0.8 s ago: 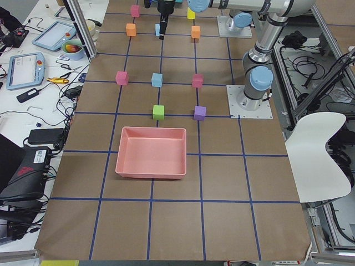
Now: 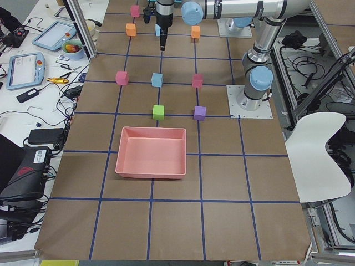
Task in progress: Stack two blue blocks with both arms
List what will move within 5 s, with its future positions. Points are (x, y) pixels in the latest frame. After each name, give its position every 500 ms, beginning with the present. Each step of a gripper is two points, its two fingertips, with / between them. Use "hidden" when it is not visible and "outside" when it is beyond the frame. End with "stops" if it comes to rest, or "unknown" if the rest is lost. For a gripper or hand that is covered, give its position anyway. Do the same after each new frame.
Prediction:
light blue block: (157, 80) (157, 80) (157, 80) (157, 80) (157, 80) (156, 79) (154, 78) (152, 76) (152, 73) (153, 70) (156, 65)
light blue block: (160, 29) (160, 29) (160, 29) (160, 29) (160, 29) (160, 29) hidden hidden hidden hidden (176, 55)
left gripper: (163, 50)/(163, 42) (159, 63)/(159, 55) (155, 75)/(156, 67) (153, 81)/(154, 74) (153, 82)/(154, 76) (153, 82)/(154, 77) (151, 80)/(152, 75) (150, 78)/(150, 73) (149, 76)/(150, 70) (150, 72)/(151, 66) (153, 68)/(153, 62)
right gripper: outside outside outside (160, 19)/(161, 14) (159, 26)/(160, 21) (160, 33)/(160, 28) (165, 36)/(165, 32) (170, 40)/(170, 36) (172, 45)/(172, 40) (173, 51)/(173, 45) (174, 53)/(174, 47)

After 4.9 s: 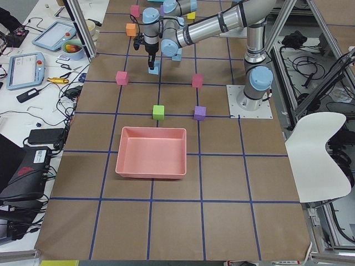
light blue block: (154, 67) (161, 61) (167, 54) (174, 48) stops
left gripper: (151, 69)/(151, 64) (158, 63)/(158, 58) (165, 57)/(165, 51) (172, 50)/(172, 45) (174, 49)/(174, 44) (174, 47)/(174, 42) (173, 46)/(173, 39) (172, 44)/(172, 37) (169, 41)/(170, 34) (166, 38)/(166, 30) (163, 36)/(164, 29)
right gripper: (174, 55)/(174, 49) (174, 48)/(174, 42) (173, 41)/(173, 35) (173, 35)/(173, 29) (173, 34)/(173, 28) (172, 31)/(172, 25) (170, 28)/(170, 22) (169, 26)/(169, 19) outside outside outside

